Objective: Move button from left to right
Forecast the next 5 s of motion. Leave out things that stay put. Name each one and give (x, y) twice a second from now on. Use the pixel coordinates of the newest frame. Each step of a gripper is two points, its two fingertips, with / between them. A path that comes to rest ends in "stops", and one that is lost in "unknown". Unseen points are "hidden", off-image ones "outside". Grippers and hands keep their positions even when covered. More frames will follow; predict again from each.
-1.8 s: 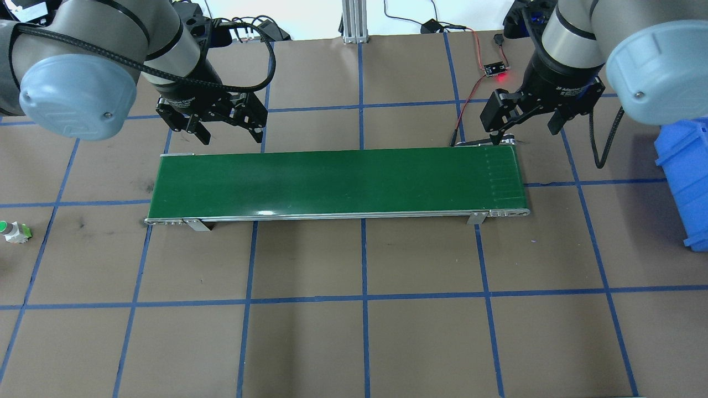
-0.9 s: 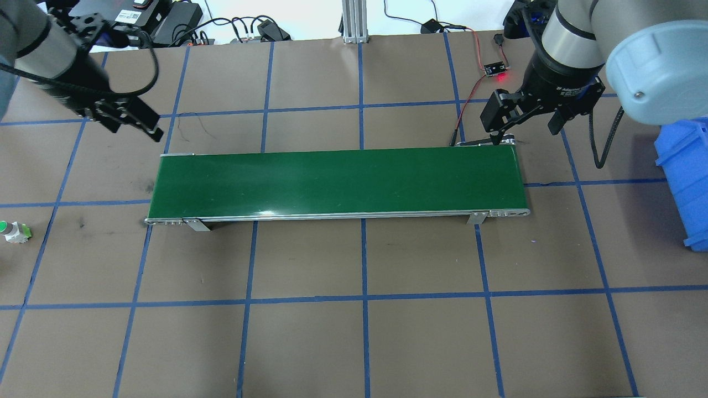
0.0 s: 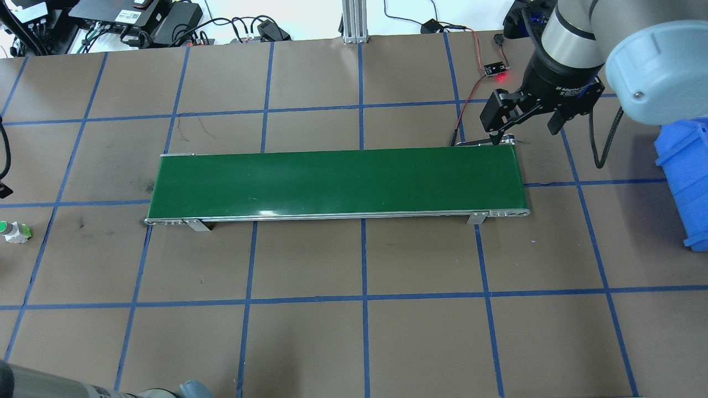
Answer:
green-capped push button: (16, 232) (16, 232) (16, 232) (16, 232) (16, 232) (16, 232) (11, 225) (9, 203) (67, 164) (126, 155) (145, 153)
left gripper: (0, 188)/(8, 196) (0, 209)/(5, 216) (1, 224)/(6, 237) (6, 225)/(12, 242) (12, 226)/(17, 244) (14, 226)/(18, 243) (10, 219)/(13, 235) (7, 197)/(13, 213) (61, 158)/(84, 175) (117, 151)/(142, 162) (135, 150)/(160, 159)

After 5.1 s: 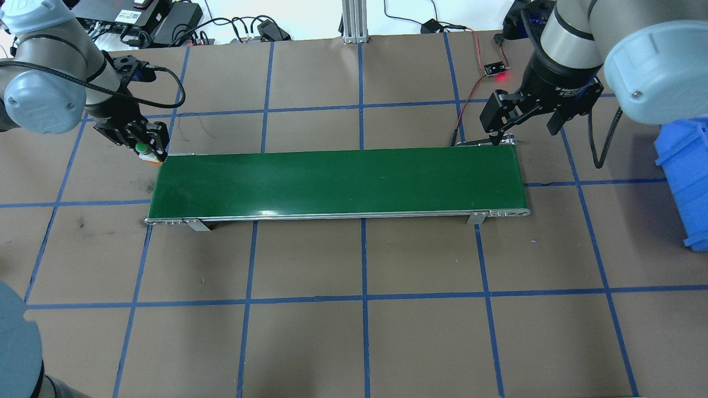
green-capped push button: (148, 153) (164, 163) (170, 164) (180, 165) (200, 165) (216, 163) (246, 163) (270, 162) (289, 161) (306, 161) (335, 160)
left gripper: (137, 150)/(163, 159) (153, 160)/(177, 167) (158, 162)/(183, 168) (163, 165)/(191, 166) (164, 153)/(208, 152) (171, 149)/(219, 151) (183, 153)/(234, 155) (188, 155)/(241, 158) stops
right gripper: (496, 144)/(553, 134) (494, 144)/(552, 134) (494, 144)/(552, 134) (494, 144)/(552, 134) (494, 144)/(552, 135) (491, 145)/(547, 137) (480, 147)/(533, 144) (472, 148)/(522, 150) (467, 150)/(518, 154) (460, 151)/(509, 157) (448, 141)/(495, 154)

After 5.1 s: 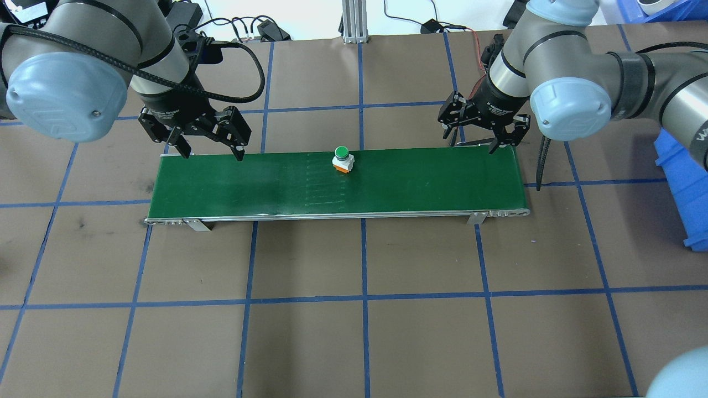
green-capped push button: (343, 160) (366, 159) (388, 159) (407, 158) (431, 157) (462, 152) (523, 135) (640, 127) (704, 134) hidden hidden
right gripper: (445, 137)/(491, 153) (433, 133)/(477, 152) (410, 134)/(454, 154) (402, 133)/(445, 153) (415, 144)/(451, 158) (449, 157)/(473, 160) (509, 141)/(534, 142) (629, 132)/(648, 134) (698, 137)/(707, 144) outside outside

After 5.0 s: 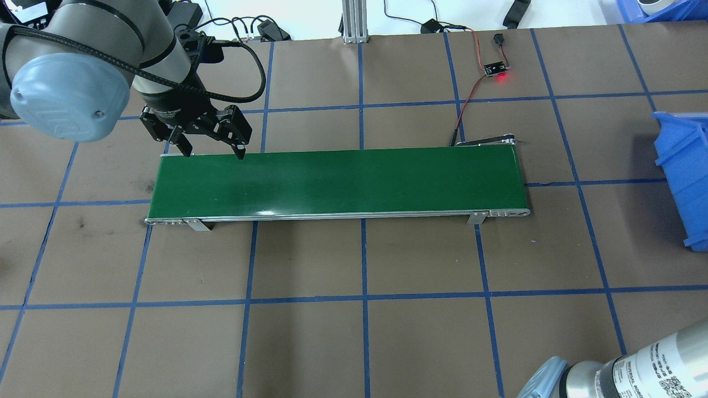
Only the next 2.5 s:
right gripper: outside outside outside (664, 130)/(700, 119) (552, 121)/(611, 113) (519, 127)/(580, 121)

